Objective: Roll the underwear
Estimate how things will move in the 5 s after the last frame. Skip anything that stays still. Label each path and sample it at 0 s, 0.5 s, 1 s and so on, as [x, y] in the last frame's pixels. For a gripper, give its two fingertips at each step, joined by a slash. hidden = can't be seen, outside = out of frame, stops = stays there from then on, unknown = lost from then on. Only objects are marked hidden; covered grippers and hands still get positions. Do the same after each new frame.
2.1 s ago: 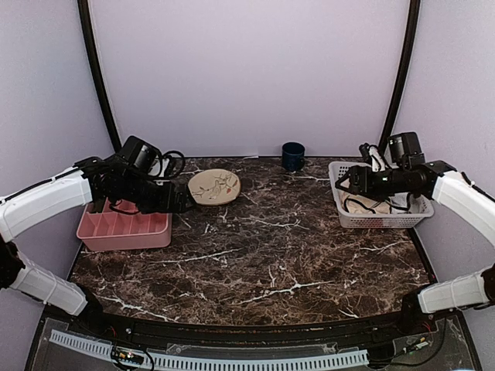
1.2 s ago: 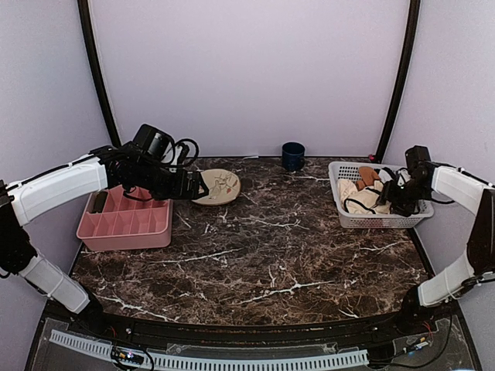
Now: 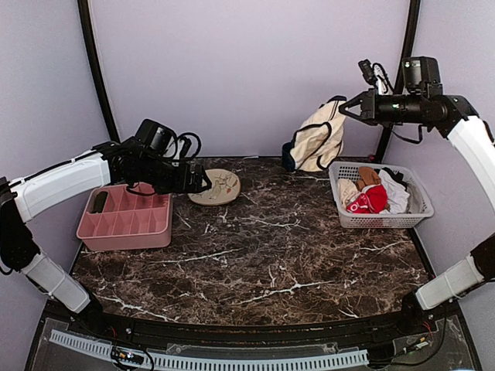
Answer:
cream underwear with dark trim: [319, 138] [287, 204] [269, 259] [269, 260] [268, 262] [263, 254] [257, 262] [255, 274] [255, 274] [253, 251] [253, 241]
robot's left gripper: [184, 188]/[211, 186] [188, 196]/[213, 197] [223, 236]/[240, 240] [233, 253]/[245, 256] [239, 271]/[247, 273] [238, 233]/[239, 233] [206, 255]/[223, 265] [212, 256]/[227, 261] [225, 247]/[239, 253] [217, 239]/[232, 244] [183, 201]/[200, 202]
robot's right gripper: [340, 110]/[341, 110] [323, 203]/[337, 209] [292, 231]/[304, 233] [279, 240]/[290, 239] [282, 248]/[287, 247] [280, 211]/[280, 211] [295, 273]/[308, 271] [276, 240]/[288, 239] [276, 232]/[286, 231] [270, 223]/[270, 223] [252, 184]/[252, 183]

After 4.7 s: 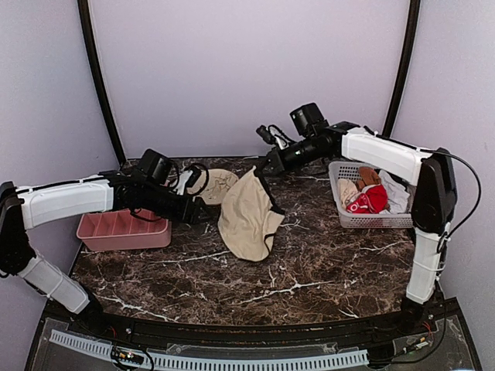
cream underwear with dark trim: [250, 217] [257, 263] [258, 274] [257, 273] [243, 278] [241, 278] [243, 276] [246, 251] [248, 215] [246, 221] [248, 242]
robot's left gripper: [197, 217]/[213, 218] [183, 199]/[202, 202] [230, 216]/[243, 221] [251, 232]/[257, 236] [206, 244]/[210, 245] [197, 243]/[207, 245] [196, 234]/[205, 236] [211, 239]/[211, 240] [202, 181]/[202, 181] [187, 176]/[187, 176] [202, 188]/[215, 192]
robot's right gripper: [255, 175]/[255, 175] [304, 237]/[314, 233] [308, 263]/[318, 264] [301, 272]/[309, 273] [297, 263]/[304, 263] [292, 273]/[302, 275] [300, 266]/[300, 266] [302, 259]/[303, 258] [300, 195]/[300, 195] [302, 201]/[302, 201] [298, 225]/[308, 224]

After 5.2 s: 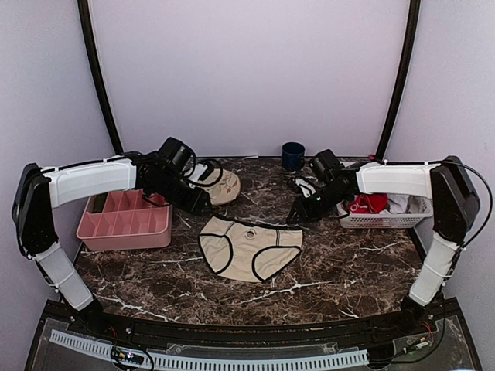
cream underwear with dark trim: [249, 247] [249, 249] [254, 271] [255, 271] [248, 269] [245, 269] [244, 269] [245, 268] [249, 261] stops
robot's left gripper: [201, 208]/[212, 212] [200, 232]/[212, 236] [217, 265]/[226, 270] [219, 280]/[225, 283] [207, 269]/[213, 273] [213, 245]/[222, 250] [214, 239]/[223, 243] [209, 236]/[219, 240] [214, 229]/[223, 232] [222, 226]/[229, 229] [226, 229]/[230, 233]
robot's right gripper: [287, 223]/[293, 222] [292, 251]/[294, 250] [284, 276]/[287, 276] [262, 251]/[265, 251] [268, 256]/[271, 256] [266, 207]/[274, 206] [264, 224]/[269, 221] [265, 229]/[266, 229] [273, 217]/[273, 217] stops

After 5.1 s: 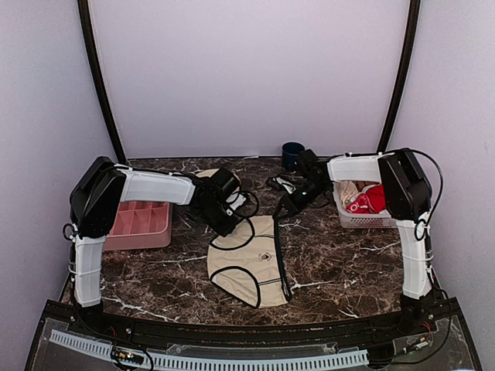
cream underwear with dark trim: [249, 260] [251, 254] [254, 244] [256, 257] [258, 263] [260, 266] [256, 266] [250, 264] stops
robot's left gripper: [228, 230]/[229, 232] [229, 221]/[230, 221] [227, 220]/[227, 220] [229, 242]/[230, 243] [234, 261]/[234, 261] [238, 278]/[240, 280] [234, 266]/[239, 270] [221, 253]/[227, 257] [249, 252]/[253, 263] [263, 269]/[266, 281] [269, 271]/[271, 282]
robot's right gripper: [275, 218]/[275, 218] [275, 203]/[275, 203] [280, 200]/[281, 200] [284, 222]/[284, 222] [290, 248]/[290, 248] [291, 252]/[296, 249] [285, 252]/[289, 250] [273, 271]/[278, 271] [289, 270]/[292, 272] [283, 277]/[285, 278] [281, 279]/[282, 280]

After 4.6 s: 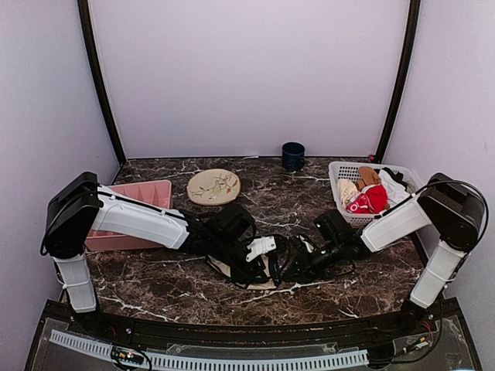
robot's left gripper: [264, 269]/[267, 281] [269, 272]/[270, 283] [273, 275]/[273, 276] [271, 287]/[271, 287] [255, 258]/[262, 276] [232, 232]/[247, 246] [267, 247]/[279, 251] [286, 246]/[295, 247] [249, 235]/[261, 237] [228, 248]/[241, 249] [238, 242]/[246, 266]
robot's right gripper: [283, 278]/[285, 279] [281, 280]/[282, 280] [281, 281]/[281, 281] [281, 281]/[281, 281] [284, 248]/[292, 251] [307, 150]/[321, 169] [323, 96]/[329, 126] [328, 90]/[332, 121] [337, 82]/[338, 113] [338, 85]/[336, 115] [315, 154]/[318, 169]

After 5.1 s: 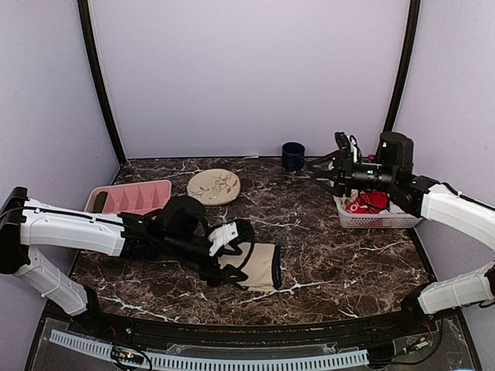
cream underwear with dark trim: [248, 266] [248, 266] [248, 266] [249, 272] [249, 276] [249, 275] [248, 273] stops
robot's left gripper: [240, 252]/[245, 276] [244, 277]/[243, 295] [253, 280]/[251, 290] [252, 292]/[252, 293] [261, 287]/[261, 289] [261, 280]/[261, 281] [258, 268]/[258, 268] [259, 257]/[260, 261] [236, 230]/[241, 237] [231, 263]/[237, 271] [236, 269]/[243, 276]
robot's right gripper: [307, 166]/[310, 178] [274, 219]/[278, 223] [265, 242]/[268, 244] [262, 259]/[264, 260] [269, 284]/[272, 284] [271, 263]/[278, 262] [282, 253]/[289, 252] [273, 255]/[279, 254] [265, 266]/[269, 264] [273, 265]/[277, 263] [271, 260]/[276, 258]

